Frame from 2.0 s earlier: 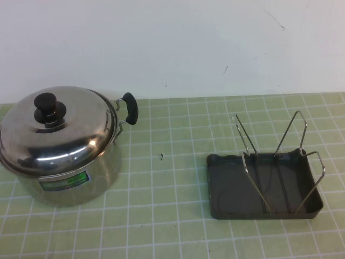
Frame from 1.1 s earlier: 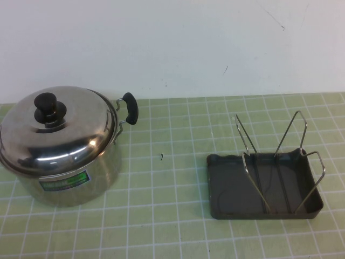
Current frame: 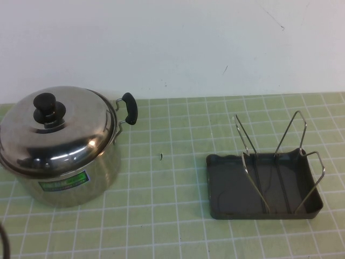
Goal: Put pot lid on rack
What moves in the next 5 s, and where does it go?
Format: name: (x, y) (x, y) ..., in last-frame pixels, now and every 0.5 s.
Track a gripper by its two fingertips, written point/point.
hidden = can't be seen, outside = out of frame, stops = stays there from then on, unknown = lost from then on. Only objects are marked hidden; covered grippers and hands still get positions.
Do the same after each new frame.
steel pot lid with black knob: (57, 131) (57, 131) (57, 131) (59, 125) (98, 106) (114, 114) (121, 130) (125, 141) (127, 149) (132, 143) (140, 137)
robot's left gripper: outside (5, 82)/(46, 83) (37, 92)/(68, 91) (49, 87)/(65, 87) (56, 22)/(71, 23) (112, 65)/(124, 75) (112, 64)/(123, 74) (121, 79)/(132, 90) (123, 84)/(134, 95) stops
robot's right gripper: outside outside outside outside outside outside (322, 174)/(328, 174) (255, 124)/(256, 135) (213, 123)/(217, 134) (170, 109)/(177, 119) (164, 94)/(169, 99)

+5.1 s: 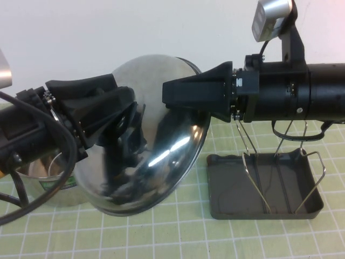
steel pot lid with black knob: (142, 136) (155, 96) (207, 77) (253, 95) (268, 122) (266, 139) (285, 147) (282, 146) stops
robot's left gripper: (123, 86)/(133, 94) (123, 92)/(140, 105) (97, 101)/(98, 102) (80, 97)/(80, 97) (84, 101)/(84, 101) (86, 108)/(86, 108) (38, 102)/(39, 102) outside (69, 253)/(69, 253) (10, 217)/(10, 217) outside
robot's right gripper: (164, 95)/(169, 99) (161, 80)/(161, 81) (188, 48)/(189, 48) (246, 104)/(247, 104) (248, 101)/(250, 100) (234, 115)/(244, 113) (288, 72)/(296, 66) outside outside outside outside

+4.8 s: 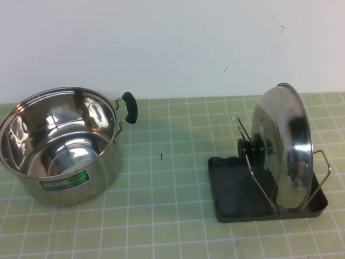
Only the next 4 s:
robot's left gripper: outside outside outside outside (19, 227)/(20, 227) (22, 229)/(23, 229) outside outside outside

